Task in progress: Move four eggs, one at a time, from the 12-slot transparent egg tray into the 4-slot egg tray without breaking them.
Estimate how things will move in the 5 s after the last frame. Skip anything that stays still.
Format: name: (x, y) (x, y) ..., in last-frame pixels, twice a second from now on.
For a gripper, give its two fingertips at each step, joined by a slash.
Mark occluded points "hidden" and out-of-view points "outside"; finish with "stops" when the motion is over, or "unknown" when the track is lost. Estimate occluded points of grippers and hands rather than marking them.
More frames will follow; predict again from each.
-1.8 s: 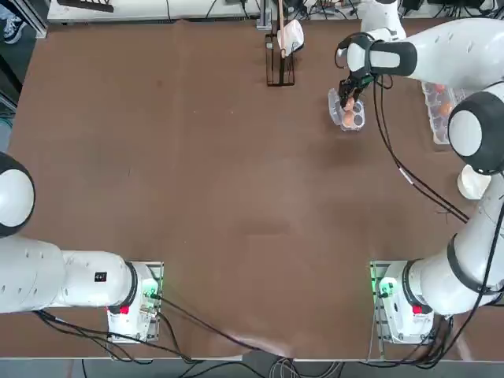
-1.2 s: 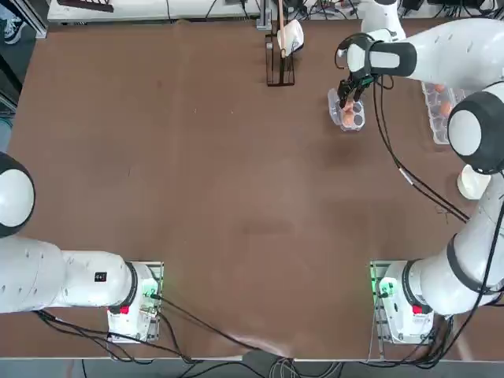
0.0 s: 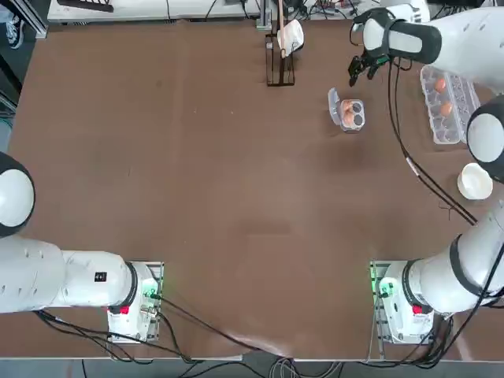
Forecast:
right gripper: (351, 85)/(369, 79) (373, 73)/(391, 67) (396, 72)/(414, 64) (421, 70)/(436, 59) (435, 72)/(445, 61) (443, 76)/(447, 56) (444, 78)/(444, 56) (442, 86)/(440, 64) (441, 90)/(439, 68) (442, 92)/(439, 71) (442, 94)/(439, 74)

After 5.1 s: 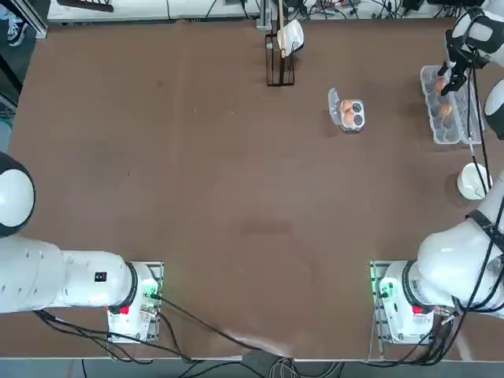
brown egg: (439, 84) (439, 84) (439, 84) (439, 84) (440, 84) (441, 78) (446, 63) (429, 63) (404, 67) (385, 86) (373, 102)
right gripper: (443, 94)/(439, 75) (440, 95)/(437, 76) (440, 95)/(437, 77) (440, 94)/(438, 77) (441, 93)/(438, 76) (443, 86)/(440, 70) (446, 72)/(445, 56) (427, 71)/(428, 56) (400, 74)/(404, 61) (381, 91)/(386, 79) (369, 108)/(375, 95)

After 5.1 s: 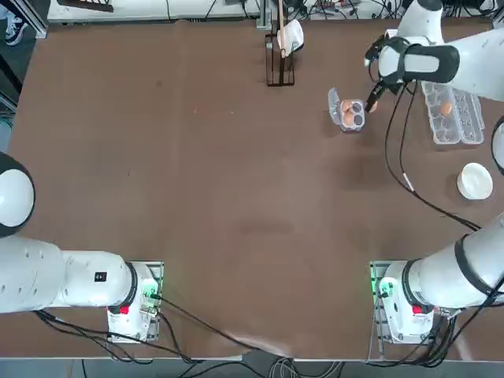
brown egg: (371, 106) (364, 107) (360, 109) (359, 113) (359, 117) stops
right gripper: (367, 111)/(373, 99) (360, 112)/(366, 100) (356, 115)/(363, 103) (355, 118)/(362, 107) (355, 121)/(361, 110) (355, 123)/(362, 110) (367, 109)/(370, 98) (402, 86)/(409, 74) (439, 83)/(443, 61) (444, 85)/(445, 61) (454, 94)/(451, 69)

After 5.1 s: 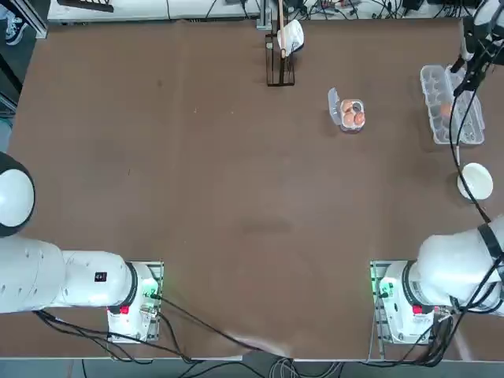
brown egg: (446, 109) (446, 109) (446, 109) (446, 109) (446, 109) (446, 109) (446, 109) (446, 107) (453, 90) (433, 80) (406, 72)
right gripper: (456, 96)/(453, 72) (459, 103)/(454, 81) (453, 107)/(448, 86) (450, 111)/(445, 91) (449, 115)/(444, 97) (447, 119)/(443, 102) (446, 118)/(443, 102) (447, 116)/(444, 99) (454, 99)/(451, 82) (432, 87)/(433, 72) (402, 78)/(407, 65)

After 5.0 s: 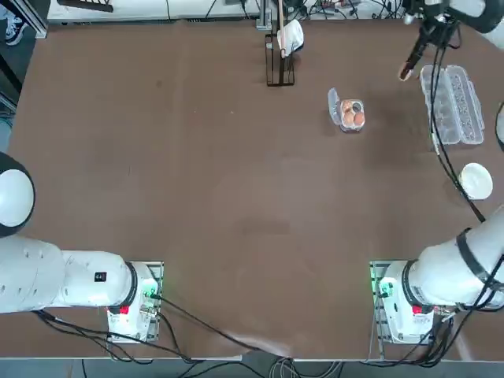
brown egg: (406, 72) (377, 78) (365, 86) (360, 94) (358, 101) stops
right gripper: (402, 78)/(407, 65) (372, 83)/(379, 72) (361, 90)/(369, 80) (356, 98)/(365, 89) (354, 105)/(363, 95) (354, 107)/(364, 97) (354, 108)/(364, 98) (354, 109)/(367, 97) (357, 94)/(372, 82) (367, 71)/(384, 60) (377, 51)/(398, 44)

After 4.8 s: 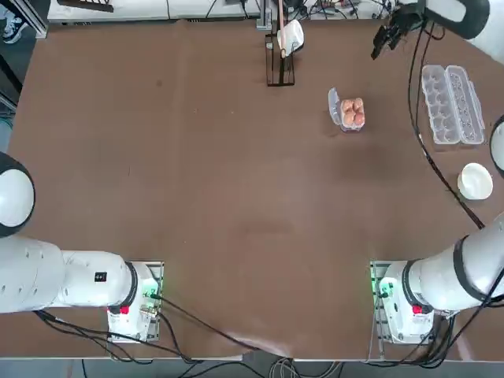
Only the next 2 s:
right gripper: (373, 58)/(392, 49) (381, 43)/(404, 39) (400, 35)/(426, 35) (412, 30)/(440, 31) (414, 27)/(443, 28)

